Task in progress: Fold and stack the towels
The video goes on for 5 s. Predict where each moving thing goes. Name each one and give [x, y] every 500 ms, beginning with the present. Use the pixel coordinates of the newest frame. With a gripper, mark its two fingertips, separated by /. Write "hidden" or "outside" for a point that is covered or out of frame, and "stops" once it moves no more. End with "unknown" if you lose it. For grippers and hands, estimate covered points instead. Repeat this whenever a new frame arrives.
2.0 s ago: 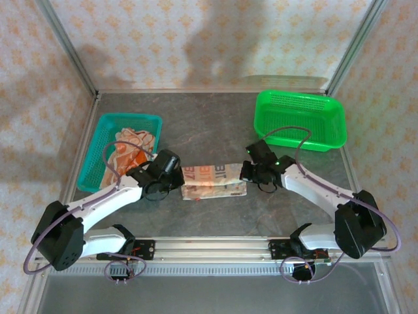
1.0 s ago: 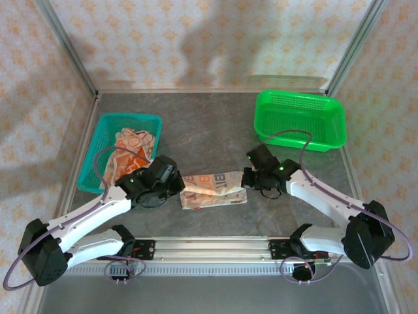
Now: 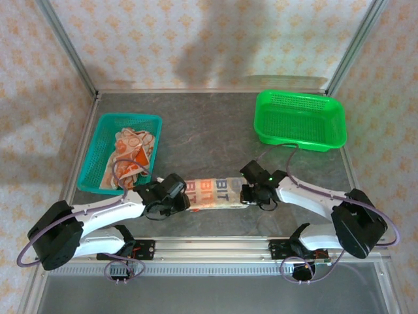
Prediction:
beige towel with letters: [214, 194] [214, 194] [214, 194] [213, 193] [228, 149] [253, 118] [268, 110] [272, 115] [281, 123] [283, 123] [285, 124]
robot's left gripper: [178, 207]/[186, 204] [176, 198]/[185, 196] [179, 199]/[183, 198] [178, 199]/[184, 197] [169, 184]/[190, 177] [167, 183]/[187, 175] [165, 184]/[186, 176] [162, 182]/[183, 174] [158, 182]/[179, 174] stops
robot's right gripper: [244, 199]/[250, 200] [241, 192]/[249, 193] [237, 192]/[246, 193] [238, 190]/[239, 190] [245, 139]/[245, 139] [264, 100]/[265, 100] [291, 99]/[291, 99] [296, 117]/[296, 117] [300, 120]/[300, 120] [305, 120]/[305, 120] [304, 120]/[309, 121]

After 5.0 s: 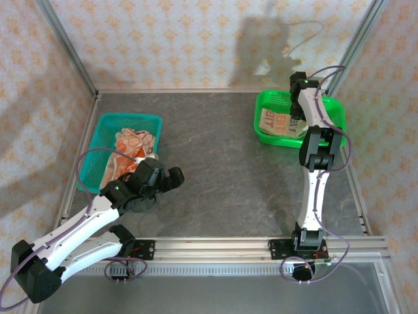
orange bunny-print towel: [127, 155] [127, 155] [127, 155] [126, 154] [125, 152] [123, 151] [140, 126] [190, 115] [205, 127] [209, 145] [214, 164]
robot's left gripper: [158, 183]/[179, 175] [149, 180]/[172, 171] [128, 169]/[151, 158] [121, 162]/[139, 153] [133, 156]/[133, 156] [117, 124]/[117, 124] [128, 89]/[128, 89] [180, 66]/[180, 66] [214, 81]/[214, 81] [218, 88]/[218, 88] [183, 169]/[196, 164]
robot's right gripper: [304, 120]/[309, 121] [297, 114]/[312, 118] [271, 110]/[294, 118] [250, 117]/[273, 124] [242, 122]/[266, 127] [234, 121]/[257, 127] [235, 123]/[258, 129] [244, 126]/[267, 134] [257, 127]/[281, 136] [260, 134]/[284, 142] [248, 141]/[270, 148]

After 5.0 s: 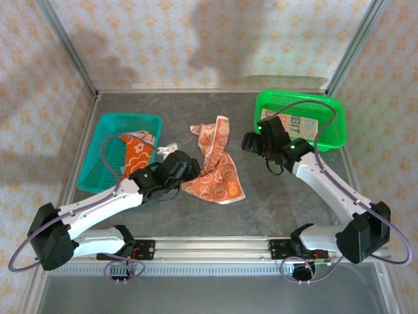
orange bunny-print towel: [214, 164] [214, 164] [214, 163] [216, 161] [222, 158] [229, 155] [233, 154] [235, 153] [235, 154] [227, 158] [225, 160]
robot's left gripper: [182, 169]/[195, 164] [182, 176]/[194, 174] [182, 189]/[196, 187] [198, 169]/[198, 169] [203, 170]/[207, 170] [214, 165]/[220, 165] [204, 159]/[217, 159] [207, 164]/[218, 163] [217, 161]/[217, 161] [197, 163]/[201, 163] [196, 172]/[205, 171]
robot's right gripper: [248, 142]/[269, 148] [239, 171]/[249, 172] [233, 192]/[243, 192] [239, 190]/[239, 190] [249, 188]/[249, 188] [252, 188]/[252, 188] [262, 191]/[262, 191] [261, 191]/[261, 191] [259, 190]/[260, 190] [254, 183]/[254, 183] [256, 187]/[256, 187]

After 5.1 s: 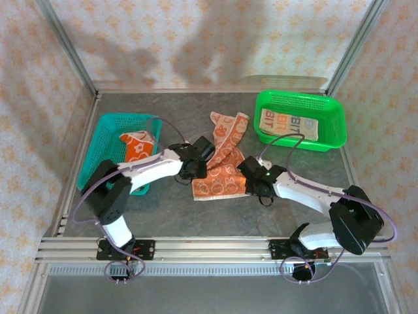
orange bunny-print towel: [225, 160] [225, 160] [225, 160] [225, 160] [225, 160] [225, 160] [222, 146] [217, 131] [215, 117] [212, 119] [213, 138]
robot's left gripper: [191, 173]/[201, 172] [184, 199]/[194, 197] [190, 197]/[199, 196] [192, 197]/[196, 197] [193, 197]/[194, 197] [194, 196]/[194, 196] [192, 149]/[192, 149] [186, 101]/[186, 101] [180, 70]/[180, 70] [176, 86]/[176, 86] [168, 101]/[168, 101]
robot's right gripper: [255, 187]/[258, 188] [251, 188]/[257, 189] [249, 190]/[257, 190] [249, 190]/[257, 191] [247, 191]/[256, 192] [249, 191]/[249, 191] [243, 148]/[243, 148] [248, 105]/[248, 105] [249, 74]/[249, 74] [254, 79]/[254, 79] [263, 94]/[264, 94]

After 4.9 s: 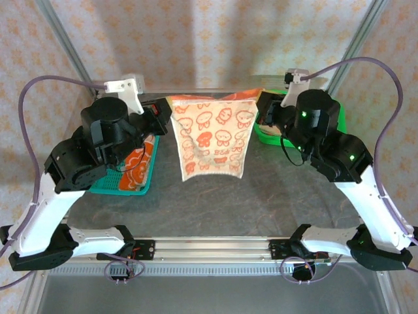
orange bunny-print towel: [214, 134] [208, 154] [207, 161] [207, 167] [207, 173] [207, 176] stops
robot's left gripper: [168, 99]/[168, 99] [172, 99]/[172, 99] [183, 116]/[183, 116] [177, 133]/[177, 133] [178, 155]/[178, 155] [176, 173]/[176, 173] [176, 181]/[176, 181] [177, 193]/[177, 193] [179, 201]/[179, 201] [180, 201]/[180, 201] [174, 197]/[183, 194]
robot's right gripper: [262, 93]/[262, 93] [244, 101]/[244, 101] [230, 114]/[230, 114] [234, 129]/[234, 129] [233, 149]/[233, 149] [234, 164]/[234, 164] [236, 169]/[236, 169] [239, 182]/[239, 182] [239, 192]/[239, 192] [240, 192]/[240, 192] [239, 189]/[245, 189]

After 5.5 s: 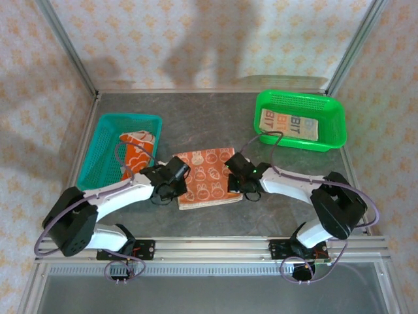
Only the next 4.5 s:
robot's left gripper: [179, 190]/[179, 190] [182, 198]/[182, 198] [176, 170]/[176, 170] [183, 160]/[183, 160] [181, 158]/[182, 158] [178, 153]/[184, 151] [178, 158]/[184, 157] [179, 158]/[182, 157] [179, 157]/[183, 156] [175, 155]/[181, 154]
robot's right gripper: [235, 185]/[235, 185] [242, 196]/[242, 196] [236, 174]/[236, 174] [237, 156]/[237, 156] [237, 153]/[238, 154] [238, 147]/[244, 149] [237, 151]/[243, 152] [241, 152]/[241, 152] [237, 149]/[239, 149] [234, 147]/[239, 148]

